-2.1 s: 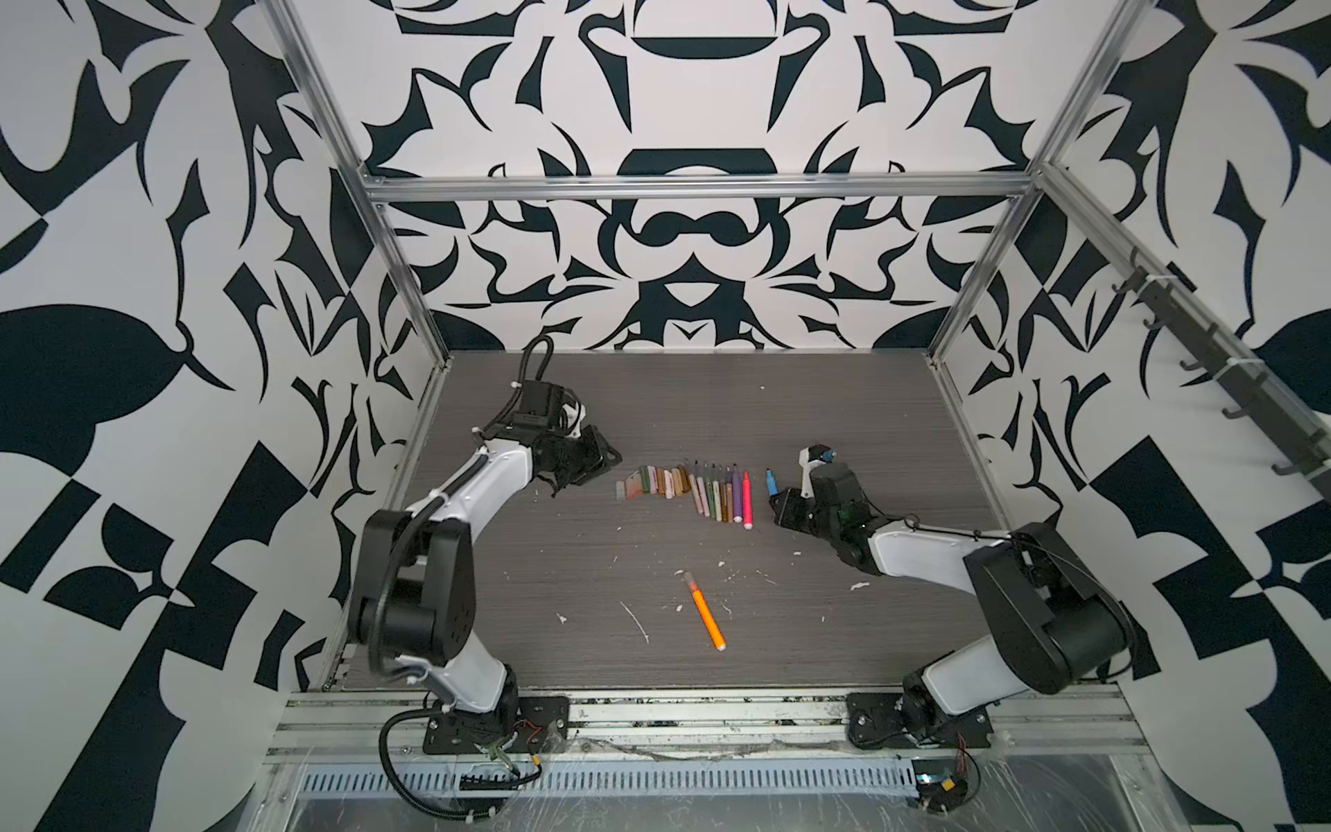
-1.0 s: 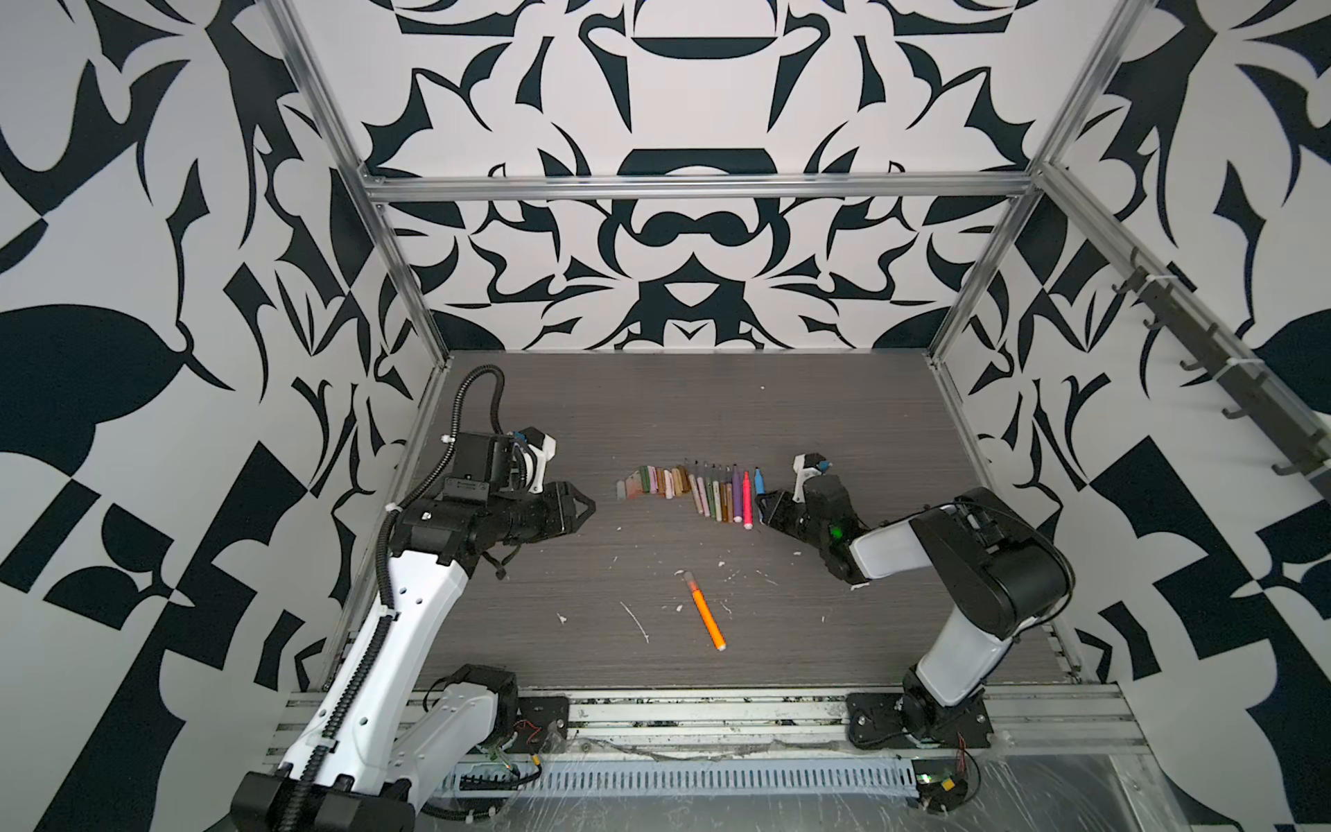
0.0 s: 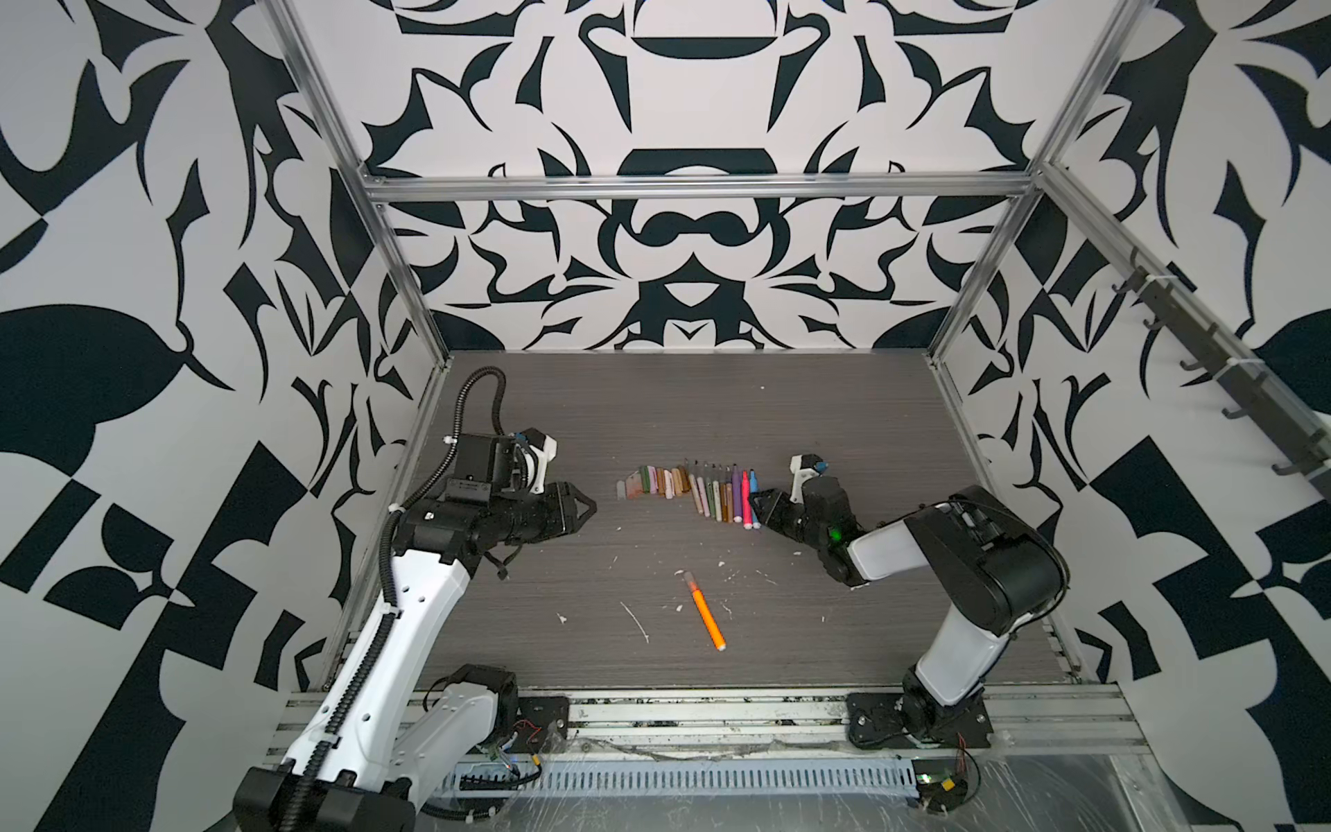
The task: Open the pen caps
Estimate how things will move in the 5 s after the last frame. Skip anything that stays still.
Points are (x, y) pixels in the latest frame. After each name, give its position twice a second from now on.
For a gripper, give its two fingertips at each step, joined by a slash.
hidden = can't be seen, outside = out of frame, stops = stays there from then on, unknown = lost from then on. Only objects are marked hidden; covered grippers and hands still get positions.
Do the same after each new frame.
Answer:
orange marker: (707, 616) (707, 616) (707, 616) (707, 616) (707, 616) hidden hidden (701, 589) stops
translucent pen cap: (691, 580) (691, 580) (691, 580) (691, 580) (690, 580) (689, 580) (688, 576) (685, 558) (683, 548) stops
robot's left gripper: (576, 513)/(595, 507) (576, 513)/(595, 508) (576, 513)/(595, 508) (573, 513)/(593, 507) (569, 512)/(589, 506) (569, 514)/(589, 508) (570, 514)/(589, 508) (657, 553)/(675, 545) (679, 548)/(696, 541) (683, 544)/(691, 541) (687, 541)/(693, 539)
robot's right gripper: (749, 498)/(758, 503) (740, 492)/(750, 497) (747, 495)/(764, 504) (745, 554)/(764, 552) (697, 628)/(716, 618) (703, 631)/(723, 621) (709, 629)/(715, 626) (698, 603)/(705, 600) (698, 597)/(704, 594) (696, 598)/(702, 596) (692, 585)/(709, 579)

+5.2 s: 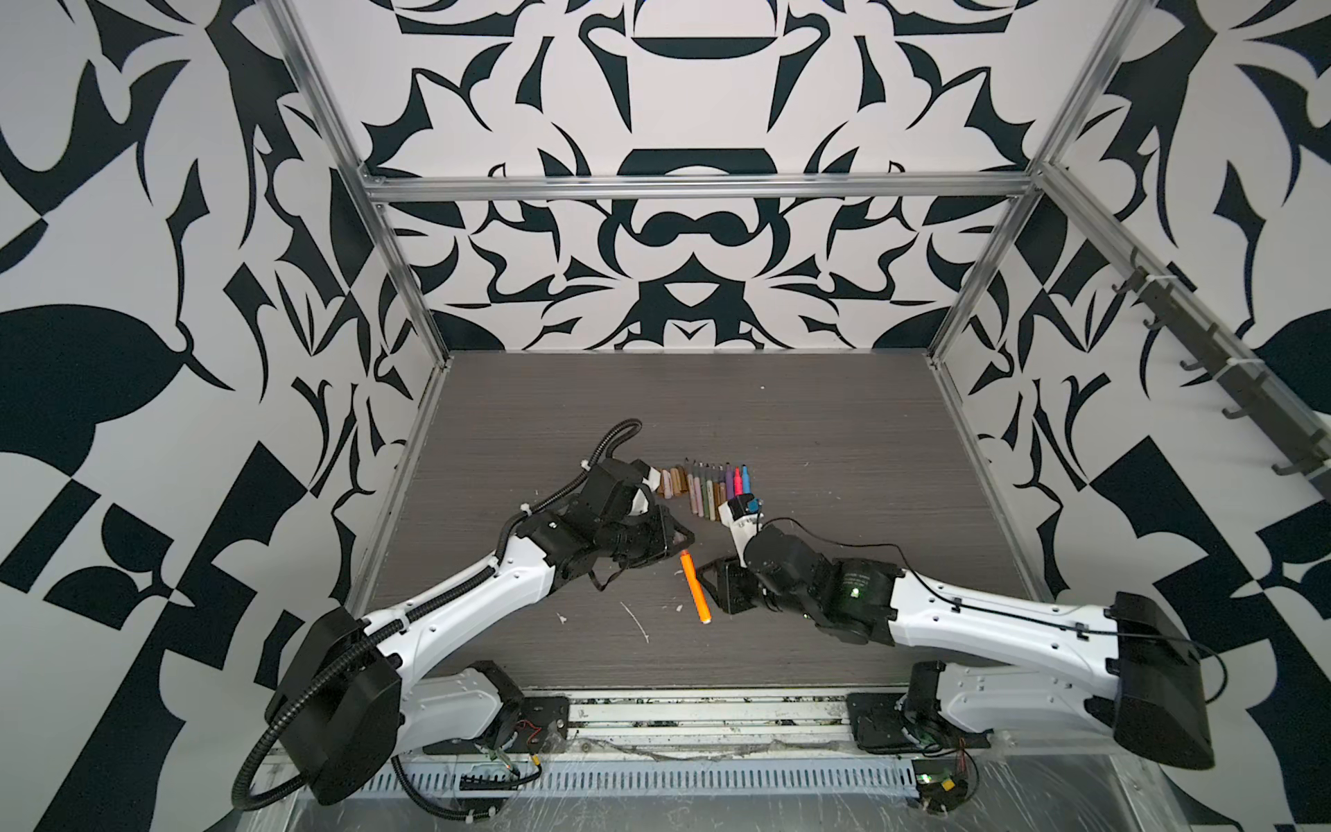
orange marker: (695, 584) (692, 582) (689, 579) (719, 617) (744, 608) (753, 608) (757, 609) (765, 603) (784, 568) (790, 521) (783, 505)
translucent pen cap: (682, 545) (673, 510) (663, 475) (615, 451) (612, 484) (612, 493) stops
robot's left gripper: (687, 541)/(693, 539) (686, 542)/(692, 539) (678, 512)/(684, 509) (614, 453)/(619, 449) (609, 488)/(615, 485) (606, 496)/(612, 493) (606, 494)/(616, 488) (608, 494)/(618, 488) (604, 483)/(615, 477) (592, 478)/(605, 472) (574, 513)/(591, 508)
robot's right gripper: (696, 575)/(712, 571) (678, 583)/(693, 579) (675, 563)/(680, 562) (707, 615)/(712, 613) (735, 607)/(740, 606) (743, 608)/(748, 607) (746, 609)/(752, 609) (749, 607)/(754, 607) (774, 566)/(779, 567) (782, 519)/(787, 520) (771, 500)/(775, 501)

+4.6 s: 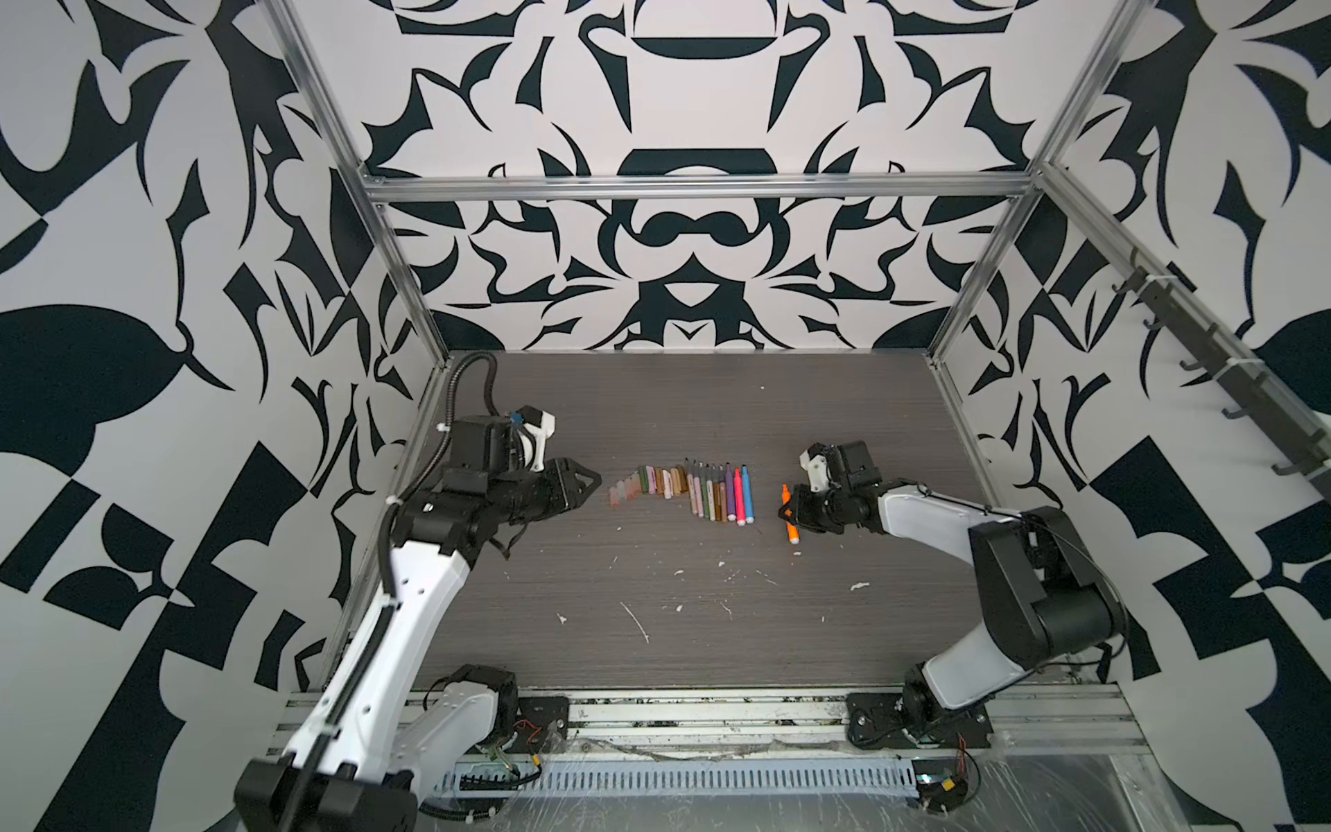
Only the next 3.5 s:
orange marker: (790, 514) (782, 503) (769, 496) (757, 499) stops
robot's left gripper: (585, 485)/(600, 479) (574, 512)/(592, 507) (575, 513)/(593, 507) (569, 512)/(593, 504) (542, 491)/(584, 476) (487, 470)/(542, 455) (479, 494)/(535, 483) (457, 471)/(509, 455)
robot's right gripper: (780, 514)/(785, 515) (768, 497)/(772, 498) (759, 491)/(770, 495) (759, 491)/(770, 494) (802, 456)/(827, 460) (833, 490)/(880, 485) (830, 484)/(882, 481) (837, 478)/(890, 478)

